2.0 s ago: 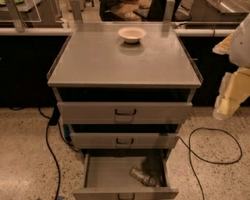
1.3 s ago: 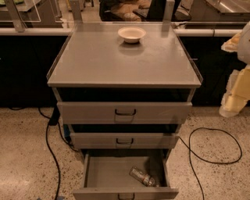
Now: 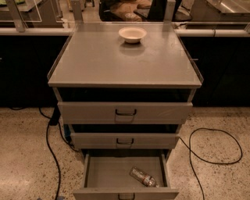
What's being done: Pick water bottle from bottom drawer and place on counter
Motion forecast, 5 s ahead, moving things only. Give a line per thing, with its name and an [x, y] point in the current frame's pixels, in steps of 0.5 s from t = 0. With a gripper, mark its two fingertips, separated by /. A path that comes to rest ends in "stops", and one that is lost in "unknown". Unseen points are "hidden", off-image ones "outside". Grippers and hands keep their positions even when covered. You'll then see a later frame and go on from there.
robot gripper: outside outside outside outside outside outside [243, 161]/[248, 148] [239, 169]/[246, 156] [235, 177]/[242, 165] [229, 184]/[237, 171] [218, 187]/[227, 172]

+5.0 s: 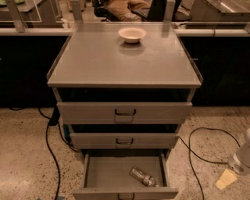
robot gripper: [218, 187]/[227, 172] [212, 188]/[222, 171] [210, 189]/[220, 170] [207, 195]/[218, 175] [200, 198]/[214, 180] [193, 198]/[206, 181] [186, 198]/[198, 183] [181, 198]/[190, 187] [177, 198]/[183, 190] [170, 198]/[178, 191] [166, 198]/[176, 189]

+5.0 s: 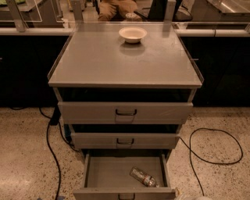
robot gripper: [166, 198]/[176, 189] [159, 198]/[173, 184] [152, 198]/[171, 179] [147, 198]/[166, 175] [144, 198]/[164, 174] [143, 198]/[164, 174] [142, 197]/[163, 173] [139, 191]/[160, 167] [136, 187]/[157, 164] [136, 189]/[157, 169] [135, 192]/[158, 173]

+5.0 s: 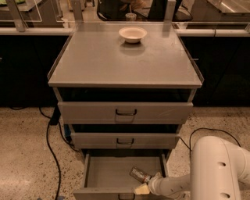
robot gripper: [135, 192]/[158, 173] [134, 191]/[158, 172] [133, 185]/[156, 169] [132, 181]/[156, 166] [133, 181]/[156, 166] [133, 181]/[156, 166] [134, 182]/[156, 167] [133, 183]/[154, 168] [135, 182]/[152, 170] [139, 179]/[150, 171] [140, 178]/[150, 172]

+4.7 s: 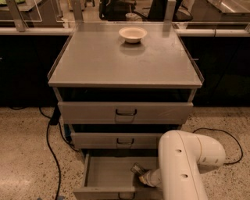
clear plastic water bottle: [143, 174] [144, 174] [144, 174] [146, 175] [150, 175] [155, 175] [159, 174] [163, 171] [165, 168] [169, 167] [176, 164]
grey drawer with black handle: [126, 175] [126, 176] [126, 177] [126, 179] [126, 181] stops
robot gripper: [140, 178]/[150, 172] [140, 178]/[150, 172] [140, 178]/[150, 172] [142, 178]/[152, 172] [147, 180]/[157, 174] [151, 181]/[162, 175] [155, 179]/[167, 174] [159, 177]/[172, 172] [161, 174]/[174, 170] [165, 173]/[179, 169] [171, 171]/[187, 167]

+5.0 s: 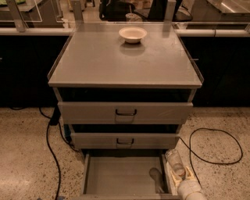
clear plastic water bottle: [176, 164] [179, 159] [178, 157] [179, 154] [184, 148] [187, 142] [191, 136] [193, 128] [194, 116] [195, 104] [186, 94]
robot gripper: [171, 171]/[187, 167] [174, 166]/[190, 162] [173, 164]/[190, 160] [173, 161]/[191, 157] [177, 155]/[197, 152] [180, 148]/[201, 145] [184, 141]/[204, 138] [186, 133]/[207, 130] [187, 120]/[209, 118] [187, 108]/[211, 106] [179, 98]/[202, 95]

